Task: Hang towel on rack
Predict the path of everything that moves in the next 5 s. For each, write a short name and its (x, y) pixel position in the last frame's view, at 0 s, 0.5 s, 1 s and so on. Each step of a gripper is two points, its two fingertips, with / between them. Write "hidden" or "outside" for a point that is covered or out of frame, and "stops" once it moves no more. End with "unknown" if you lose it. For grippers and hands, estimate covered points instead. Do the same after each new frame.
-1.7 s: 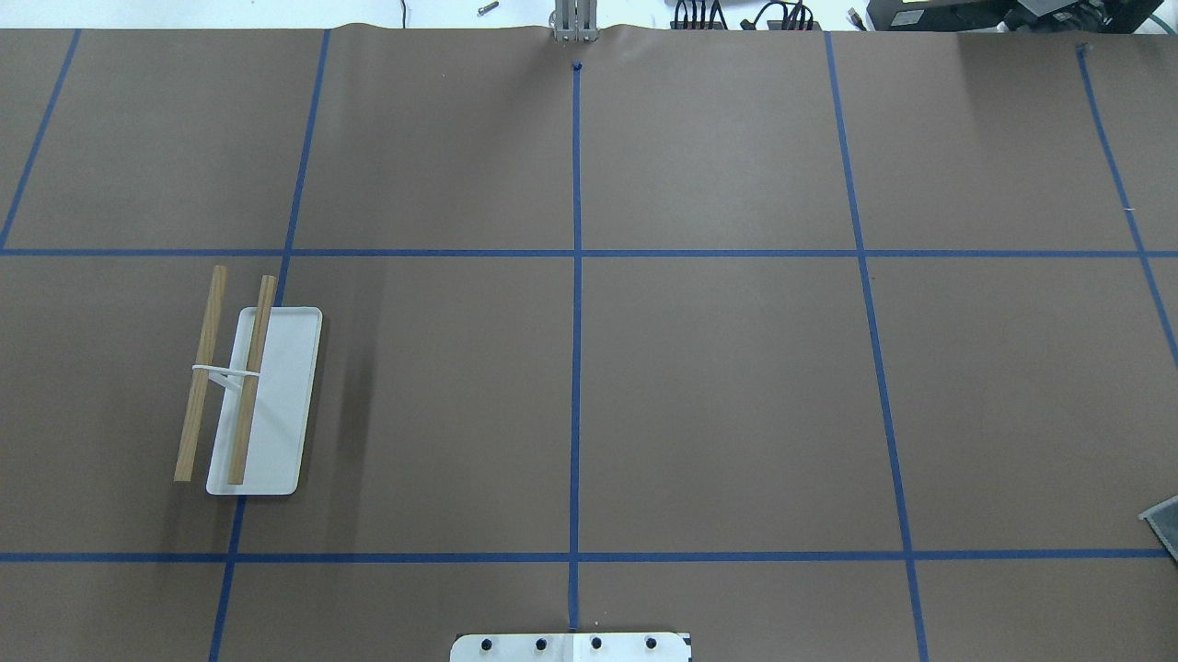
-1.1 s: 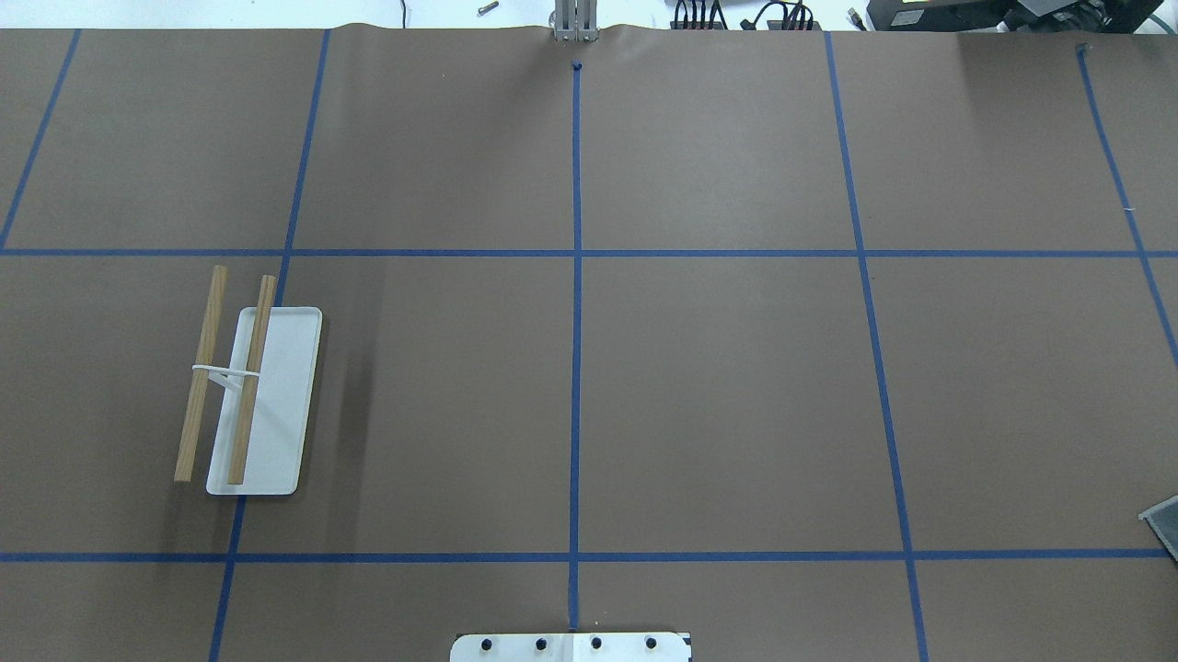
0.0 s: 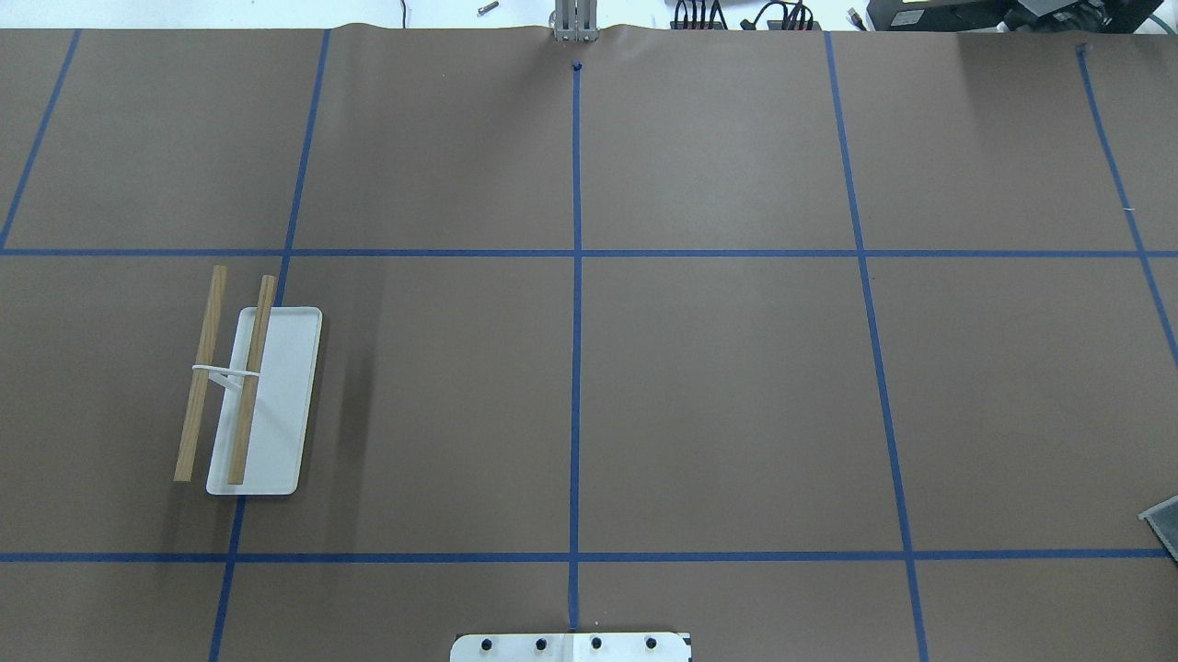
grey and blue towel: (1165, 526) (1163, 511) (1160, 405) (1074, 286) (989, 166) (866, 142) (745, 153) (661, 176) (587, 205) (551, 217) (548, 217)
robot's left gripper: outside outside outside outside outside outside (75, 92)/(121, 131) (263, 106)/(297, 158) (379, 125)/(413, 182) (454, 139)/(482, 193) (489, 172)/(513, 226)
robot's right gripper: outside outside outside outside (1079, 72)/(1079, 72) (903, 70)/(903, 70) (753, 81)/(754, 81) (644, 112)/(645, 112) (572, 139)/(573, 139) (545, 142)/(546, 142) (542, 140)/(543, 141)

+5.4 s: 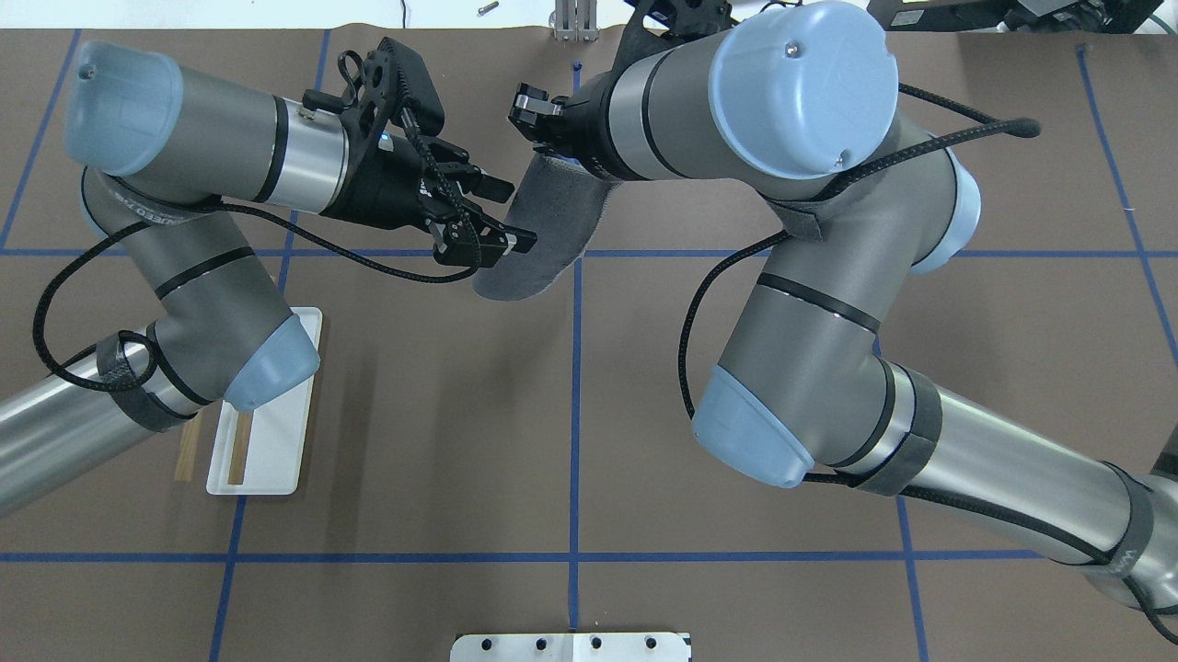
grey and blue towel: (545, 217) (541, 229) (537, 241) (538, 244) (539, 248) (537, 249) (527, 251) (496, 259) (453, 256) (374, 273) (247, 316)
robot's left gripper: (509, 192)/(531, 241) (517, 199)/(535, 236) (519, 200)/(535, 234) (526, 211)/(532, 222) (528, 216)/(529, 217) (526, 217)/(526, 217) (510, 217)/(511, 218) (460, 221)/(460, 222) (361, 228)/(361, 228) (250, 251)/(250, 252) (166, 271)/(166, 271)
robot's right gripper: (539, 142)/(539, 142) (532, 155)/(533, 155) (528, 167)/(529, 168) (528, 169)/(529, 169) (522, 167)/(532, 171) (504, 144)/(570, 170) (563, 99)/(645, 131) (682, 75)/(760, 97) (799, 56)/(871, 63) (904, 79)/(970, 68) (967, 101)/(1029, 80)

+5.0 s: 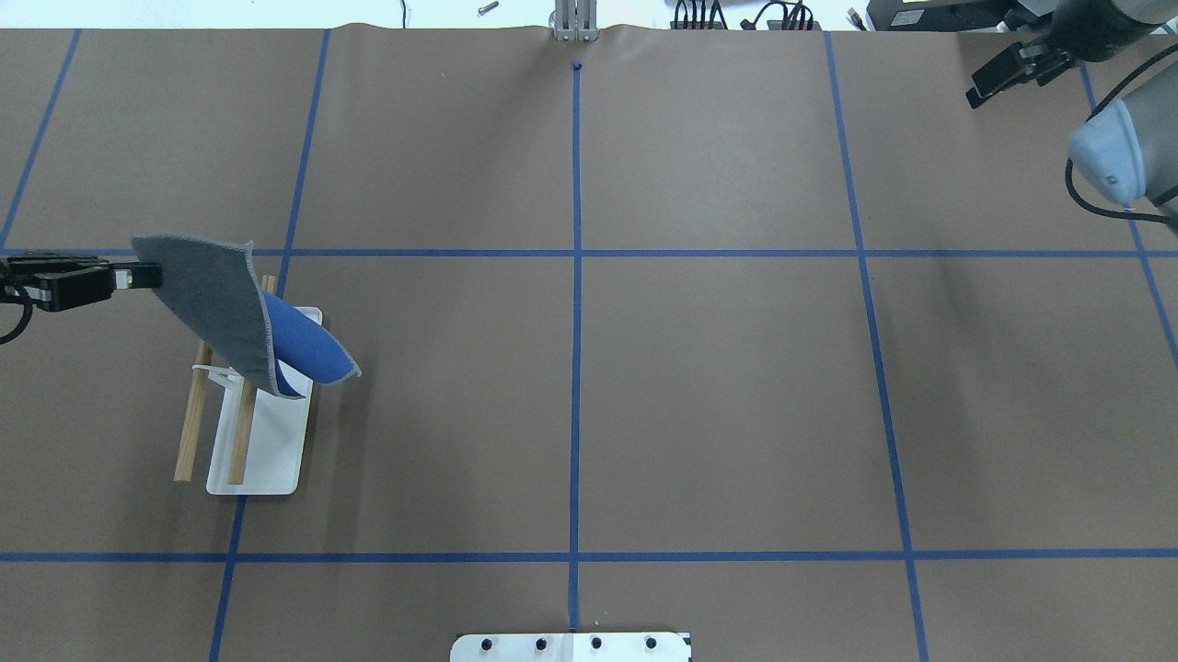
grey and blue towel: (247, 316) (228, 325) (217, 329) (223, 332) (243, 336) stops
robot's left gripper: (166, 271)/(166, 271) (128, 284)/(128, 284) (118, 295)/(118, 296) (111, 291)/(122, 303) (56, 255)/(83, 274) outside/(11, 226) outside outside outside outside outside
robot's right gripper: (967, 101)/(1029, 80) (1001, 108)/(1061, 84) (1036, 119)/(1095, 92) (1048, 126)/(1107, 99) (1107, 132)/(1168, 112) (1159, 189)/outside outside outside outside outside outside

